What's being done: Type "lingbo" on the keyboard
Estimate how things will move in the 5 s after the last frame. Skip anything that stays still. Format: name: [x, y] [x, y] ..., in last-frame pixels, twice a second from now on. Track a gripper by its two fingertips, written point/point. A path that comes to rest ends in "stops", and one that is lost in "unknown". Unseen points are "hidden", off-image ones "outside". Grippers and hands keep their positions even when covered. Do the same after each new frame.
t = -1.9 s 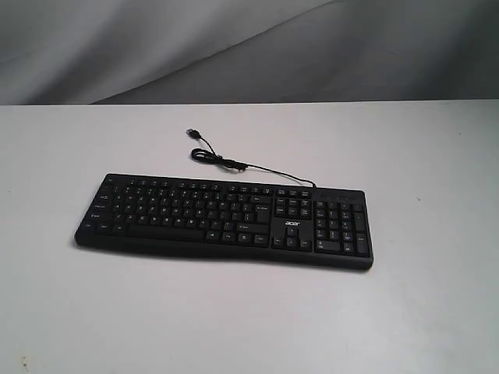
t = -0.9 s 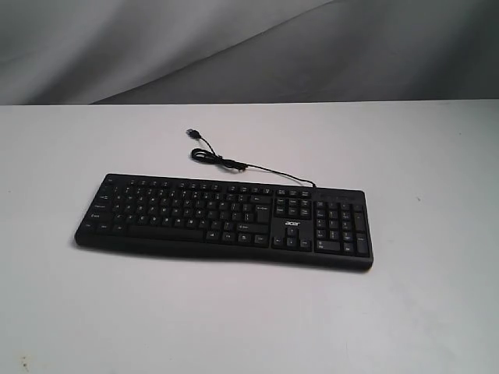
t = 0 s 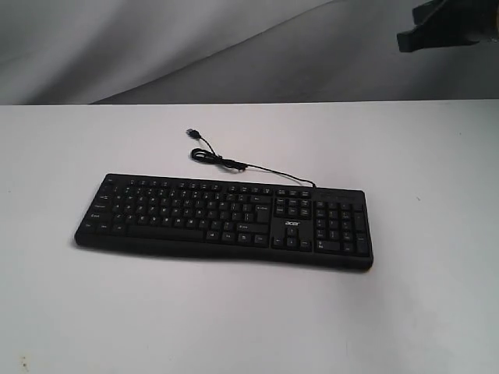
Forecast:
robot's right gripper: [400, 7]/[400, 7] [336, 33]/[336, 33] [174, 201]/[174, 201] [187, 201]/[187, 201] [193, 203]/[193, 203] [193, 204]/[193, 204] [186, 183]/[186, 183] [180, 190]/[180, 190] [180, 195]/[180, 195] [182, 195]/[182, 195] [155, 204]/[155, 204]

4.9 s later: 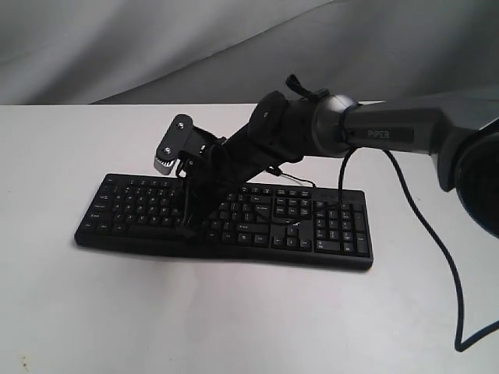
robot's right gripper: [162, 198]/[162, 198] [152, 208]/[152, 208] [157, 212]/[157, 212] [159, 212]/[159, 212] [147, 188]/[147, 188] [143, 197]/[143, 197] [144, 200]/[144, 200] [144, 202]/[144, 202] [141, 209]/[141, 209] [143, 212]/[143, 212] [146, 212]/[146, 212]

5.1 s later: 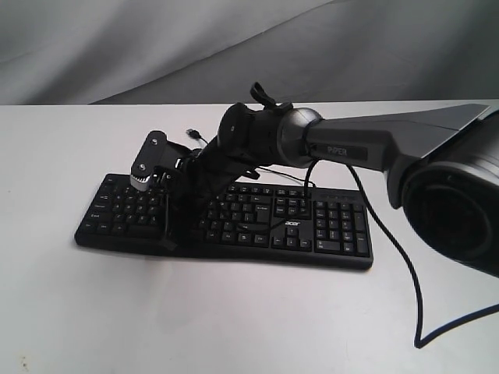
robot's right gripper: [146, 211]/[146, 211] [187, 193]/[187, 193] [192, 190]/[192, 190] [192, 196]/[192, 196] [192, 199]/[192, 199] [176, 102]/[176, 102] [203, 55]/[203, 55] outside [380, 12]/[380, 12] outside outside

